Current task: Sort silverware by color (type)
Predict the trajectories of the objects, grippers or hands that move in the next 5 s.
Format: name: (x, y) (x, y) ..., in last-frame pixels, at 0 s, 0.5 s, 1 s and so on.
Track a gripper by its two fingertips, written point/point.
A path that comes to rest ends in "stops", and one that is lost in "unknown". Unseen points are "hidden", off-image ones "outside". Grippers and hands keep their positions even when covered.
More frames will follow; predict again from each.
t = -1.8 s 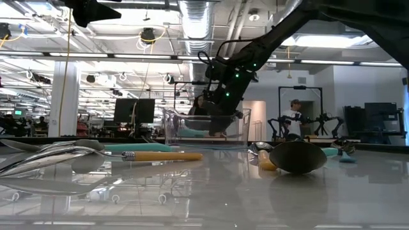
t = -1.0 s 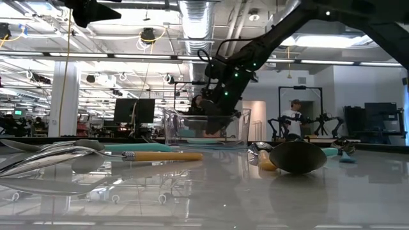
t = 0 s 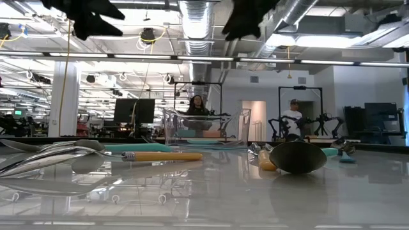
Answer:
yellow-handled spoon: (265, 157) (265, 157) (265, 157) (265, 157) (265, 157) (265, 157) (265, 157) (265, 157) (265, 157) (265, 157) (233, 155)
robot's left gripper: (122, 35)/(124, 22) (118, 58)/(122, 44) (117, 58)/(120, 45) (118, 58)/(121, 46) (120, 56)/(123, 44) stops
robot's right gripper: (222, 34)/(226, 41) (270, 38)/(273, 44) (274, 92)/(279, 95) (264, 85)/(260, 91) (261, 98)/(253, 99) (281, 87)/(261, 90) (285, 91)/(260, 93) (288, 98)/(259, 98) (304, 137)/(268, 132) (307, 154)/(272, 148) (312, 170)/(278, 163)

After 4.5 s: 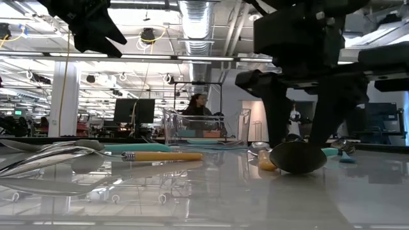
large spoon with thin blue handle: (298, 157) (298, 157) (296, 158) (279, 158) (212, 105) (158, 56) (96, 9) hidden hidden hidden hidden
yellow-handled spoon: (265, 157) (233, 155) stops
small blue-handled spoon: (345, 153) (345, 153) (347, 153) (355, 154) stops
robot's right gripper: (307, 154)/(272, 148) (312, 170)/(278, 163) (304, 169)/(293, 167) (294, 166)/(292, 165) (224, 113)/(224, 113) (159, 59)/(159, 59) outside outside outside outside outside

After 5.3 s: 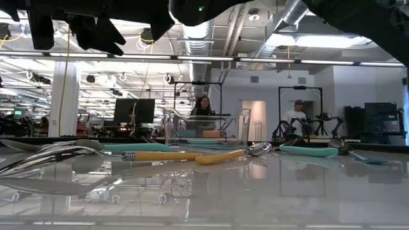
robot's right gripper: outside outside outside outside outside outside outside outside outside outside (265, 47)/(266, 53)

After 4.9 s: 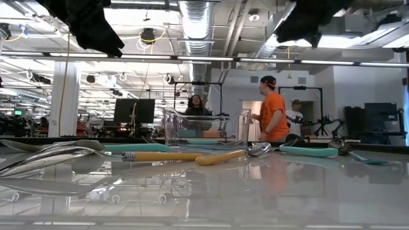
robot's left gripper: (121, 55)/(123, 48) (123, 53)/(125, 46) (124, 68)/(127, 65) (104, 75)/(108, 68) (84, 94)/(97, 91) (72, 107)/(84, 111) (70, 119)/(79, 126) (60, 131)/(68, 139) (75, 127)/(84, 132) (78, 126)/(87, 130) (80, 125)/(88, 128)
robot's right gripper: (274, 37)/(274, 43) (229, 51)/(232, 60) (215, 85)/(222, 91) (241, 97)/(250, 102) (237, 92)/(245, 98) stops

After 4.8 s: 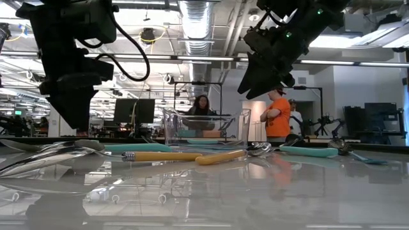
teal-handled spoon: (56, 147) (56, 147) (56, 147) (56, 147) (56, 147) (54, 146) (74, 121) (109, 61) (133, 25) (150, 13) (154, 8)
robot's left gripper: (79, 125)/(87, 129) (80, 124)/(90, 128) (84, 122)/(95, 126) (64, 139)/(77, 145) (66, 149)/(74, 151) (72, 149)/(74, 149) (95, 127)/(97, 127) (128, 55)/(129, 54) (148, 7)/(149, 5) outside outside
robot's right gripper: (237, 93)/(246, 98) (237, 93)/(246, 98) (237, 93)/(246, 98) (237, 93)/(246, 98) (237, 93)/(246, 98) (237, 93)/(246, 98) (234, 89)/(243, 95) (209, 47)/(217, 57) outside outside outside

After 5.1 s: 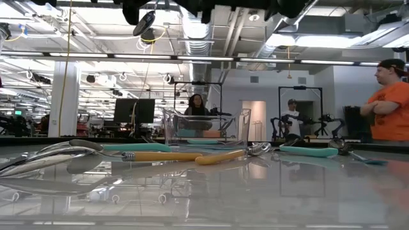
teal-handled spoon: (154, 8) (153, 9) (153, 11) (155, 15) (161, 23) (177, 49) (203, 78) (209, 97) (209, 105) (209, 111) (210, 116)
robot's left gripper: outside outside outside outside (165, 26)/(167, 13) (159, 40)/(164, 31) (157, 43)/(162, 36) (156, 46)/(162, 39) (154, 50)/(160, 43) stops
robot's right gripper: outside outside outside outside outside/(166, 4) (174, 30)/(176, 34) (200, 66)/(203, 67) (206, 87)/(210, 88) (201, 90)/(205, 90) (201, 102)/(205, 102) (200, 103)/(204, 103)

